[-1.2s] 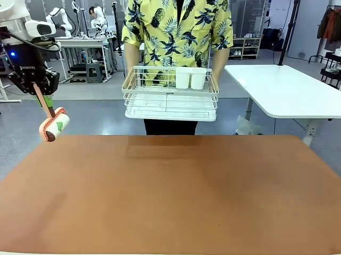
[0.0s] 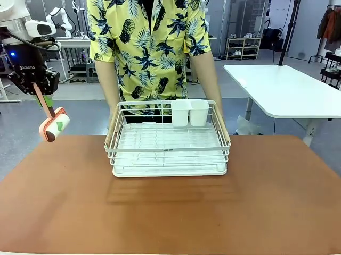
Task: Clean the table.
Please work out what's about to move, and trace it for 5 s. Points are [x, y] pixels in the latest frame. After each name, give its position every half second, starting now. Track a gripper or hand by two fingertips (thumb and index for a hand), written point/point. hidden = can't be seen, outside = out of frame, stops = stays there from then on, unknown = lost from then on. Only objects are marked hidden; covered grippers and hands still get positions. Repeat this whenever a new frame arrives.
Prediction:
pink lint roller: [52, 118] [52, 118] [52, 118] [52, 119] [52, 119] [55, 121] [61, 125] [64, 132] [67, 141] [69, 147] [70, 152]
hand on the left: [111, 129]/[110, 140] [113, 127]/[109, 135] [139, 112]/[135, 117] [140, 113]/[136, 119] [140, 115]/[137, 121] [135, 117]/[134, 123] stops
hand on the right: [223, 128]/[225, 139] [225, 126]/[232, 135] [213, 114]/[216, 120] [211, 114]/[214, 120] [209, 115]/[212, 121] [196, 114]/[198, 122] stops
robot's left gripper: [50, 105]/[44, 105] [50, 105]/[44, 105] [50, 105]/[44, 105] [50, 105]/[44, 105] [49, 106]/[46, 104] [52, 112]/[52, 108] [54, 115]/[54, 111] [57, 126]/[59, 122] [60, 138]/[62, 134] [62, 143]/[64, 139] [64, 148]/[66, 144]

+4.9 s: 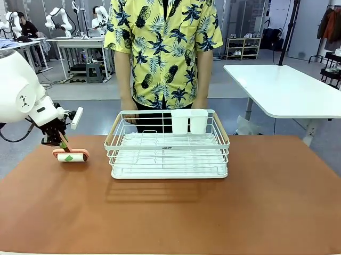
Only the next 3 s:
pink lint roller: [70, 151] [70, 153] [70, 157] [68, 166] stops
robot's left gripper: [63, 147]/[65, 143] [61, 153]/[67, 140] [57, 156]/[65, 140] [47, 158]/[58, 139] [42, 155]/[55, 137] stops

